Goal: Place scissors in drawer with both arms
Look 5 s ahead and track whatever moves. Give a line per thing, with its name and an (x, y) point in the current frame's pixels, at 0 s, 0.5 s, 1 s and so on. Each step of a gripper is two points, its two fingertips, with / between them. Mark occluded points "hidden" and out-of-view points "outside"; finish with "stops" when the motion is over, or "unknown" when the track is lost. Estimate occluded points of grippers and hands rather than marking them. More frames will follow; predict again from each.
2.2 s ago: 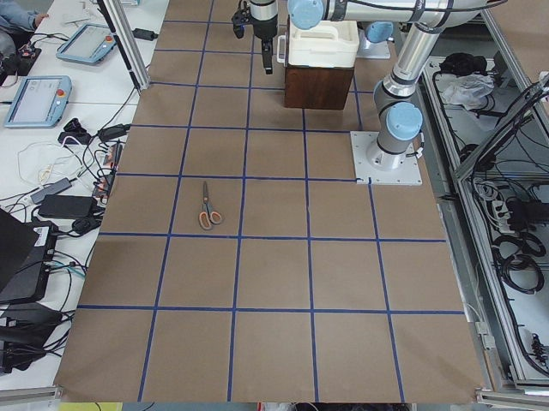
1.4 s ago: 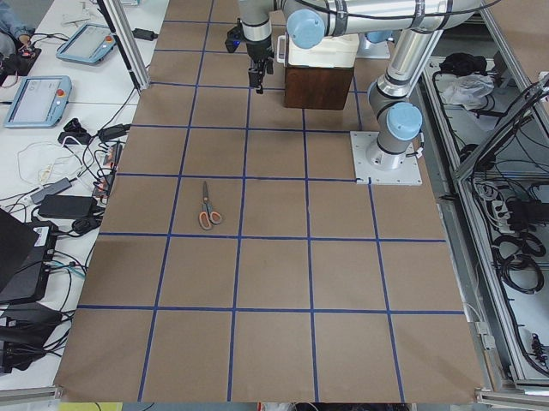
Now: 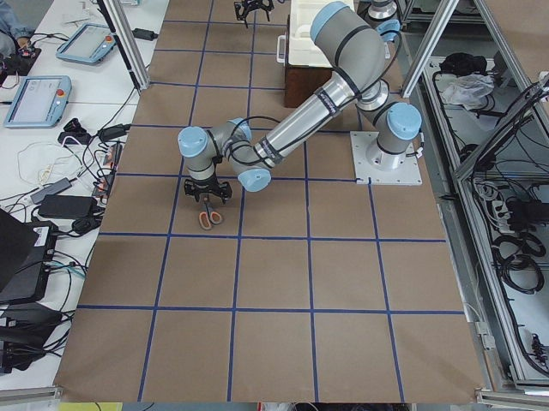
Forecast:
orange-handled scissors: (208, 210) (208, 210) (208, 210) (208, 210) (208, 210) (207, 210) (207, 207) (210, 183) (224, 125) (237, 66) (241, 59)
robot's left gripper: (199, 201)/(224, 202) (195, 204)/(218, 206) (197, 206)/(219, 208) (199, 207)/(220, 208) (201, 208)/(219, 209) (205, 208)/(216, 209) (205, 206)/(214, 207) (209, 182)/(217, 183) (215, 131)/(224, 132) (235, 65)/(244, 68) (242, 58)/(251, 60)
robot's right gripper: (250, 30)/(269, 24) (253, 44)/(272, 37) (257, 51)/(276, 44) (261, 54)/(279, 47) (264, 55)/(282, 48) (267, 56)/(285, 49) (268, 58)/(286, 51) (269, 61)/(286, 53) (267, 63)/(284, 55) (259, 63)/(277, 56) (253, 61)/(271, 55)

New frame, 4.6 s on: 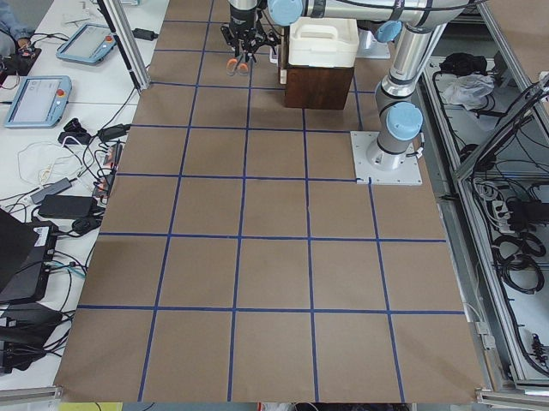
orange-handled scissors: (239, 58) (241, 59) (243, 61) (243, 63) (244, 63) (246, 64) (248, 65) (250, 66) (250, 66) (250, 66) (253, 61)
wooden drawer with white handle: (298, 56) (293, 56) (288, 56) (283, 56) (279, 56) (275, 56) (271, 56) (268, 56) (266, 56) stops
robot's left gripper: (237, 60)/(246, 63) (242, 58)/(251, 61) (242, 62)/(251, 64) (242, 63)/(250, 66) (242, 64)/(251, 66) (243, 64)/(252, 66) (247, 66)/(255, 67) stops
robot's right gripper: (258, 63)/(276, 56) (252, 61)/(270, 55) (247, 62)/(265, 56) (243, 60)/(261, 53) (237, 59)/(256, 53) (234, 59)/(252, 52) (230, 58)/(249, 51) (228, 57)/(246, 51) (224, 57)/(242, 51) (222, 43)/(241, 37) (221, 14)/(238, 6)

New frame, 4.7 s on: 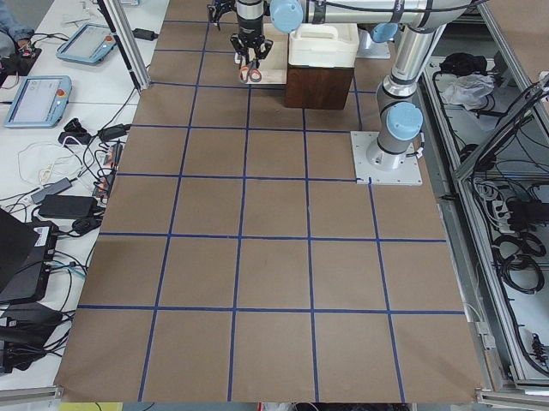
orange-handled scissors: (250, 66) (255, 58) (260, 51) (263, 47) (263, 48) (264, 50) (266, 52) (268, 55) (269, 58) stops
robot's left gripper: (249, 67)/(257, 68) (250, 63)/(259, 64) (258, 50)/(266, 51) (262, 45)/(270, 46) (259, 47)/(267, 48) (261, 51)/(268, 51) (263, 52)/(270, 53) (265, 57)/(272, 57) (267, 60)/(274, 60) (264, 59)/(277, 59) (260, 52)/(276, 53)
robot's right gripper: (221, 32)/(240, 26) (225, 4)/outside outside outside outside outside stops

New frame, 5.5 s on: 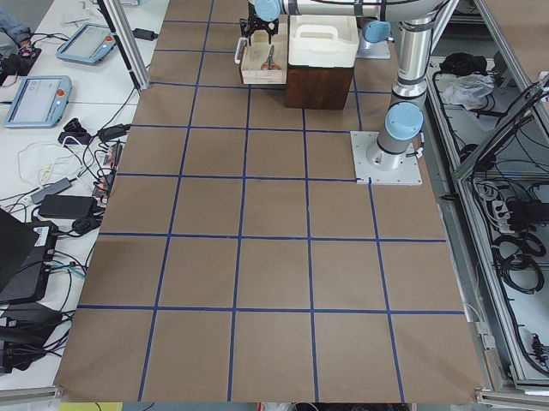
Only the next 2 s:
robot's left gripper: (251, 47)/(268, 45) (241, 63)/(257, 52) (244, 68)/(252, 53) (257, 65)/(259, 49) (259, 69)/(259, 51)

